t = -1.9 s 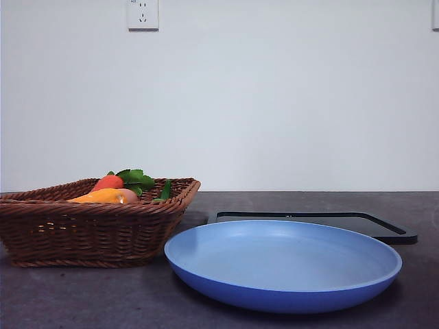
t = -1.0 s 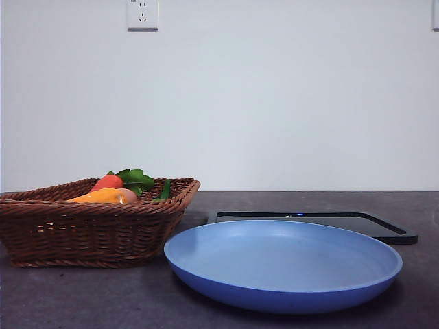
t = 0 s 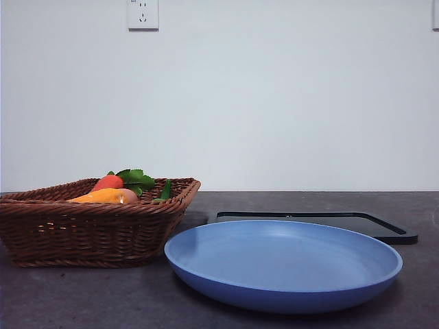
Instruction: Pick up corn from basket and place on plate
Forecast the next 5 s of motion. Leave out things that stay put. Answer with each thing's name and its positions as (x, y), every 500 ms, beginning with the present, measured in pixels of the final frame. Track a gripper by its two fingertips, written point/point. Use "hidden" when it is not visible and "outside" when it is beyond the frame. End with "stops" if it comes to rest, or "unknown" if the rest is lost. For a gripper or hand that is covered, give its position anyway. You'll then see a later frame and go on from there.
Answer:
blue plate: (283, 264) (283, 264) (283, 264) (283, 264) (288, 269) (332, 219) (362, 154) (372, 125) (372, 124) (369, 120) (360, 122)
orange corn cob: (96, 202) (96, 202) (96, 202) (96, 202) (96, 202) (96, 202) (96, 202) (96, 202) (96, 202) (94, 203) (107, 167)
left gripper: outside outside outside outside outside (0, 69)/(22, 56) (35, 126)/(70, 115) (70, 185)/(111, 180) (66, 214)/(108, 213) (59, 220)/(100, 220) (83, 174)/(121, 181)
right gripper: outside outside outside (353, 218)/(382, 235) (361, 252)/(377, 259) (409, 197)/(422, 204) outside outside outside outside (436, 106)/(438, 115)

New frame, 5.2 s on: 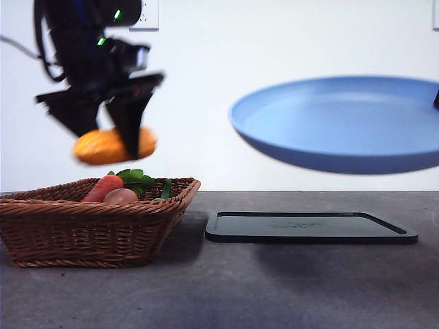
blue plate: (355, 123) (305, 177) (289, 174) (291, 177) (294, 178) (297, 194) (298, 214) stops
orange corn cob: (115, 146) (228, 90) (276, 128) (294, 166) (310, 172) (308, 189) (304, 206) (297, 204) stops
left gripper: (98, 147)/(134, 158) (206, 100)/(252, 95) (253, 137)/(305, 132) (260, 140)/(309, 127) (261, 89)/(305, 62) (254, 55)/(296, 24) (254, 56)/(295, 24) (254, 55)/(290, 27) (258, 51)/(278, 36) (265, 45)/(270, 41) outside
right gripper: (436, 106)/(438, 115) (377, 175)/(385, 180) (360, 178)/(370, 182) (362, 178)/(371, 182) (361, 179)/(369, 183) (357, 193)/(364, 197) (357, 189)/(371, 197) (355, 147)/(383, 164) outside outside outside

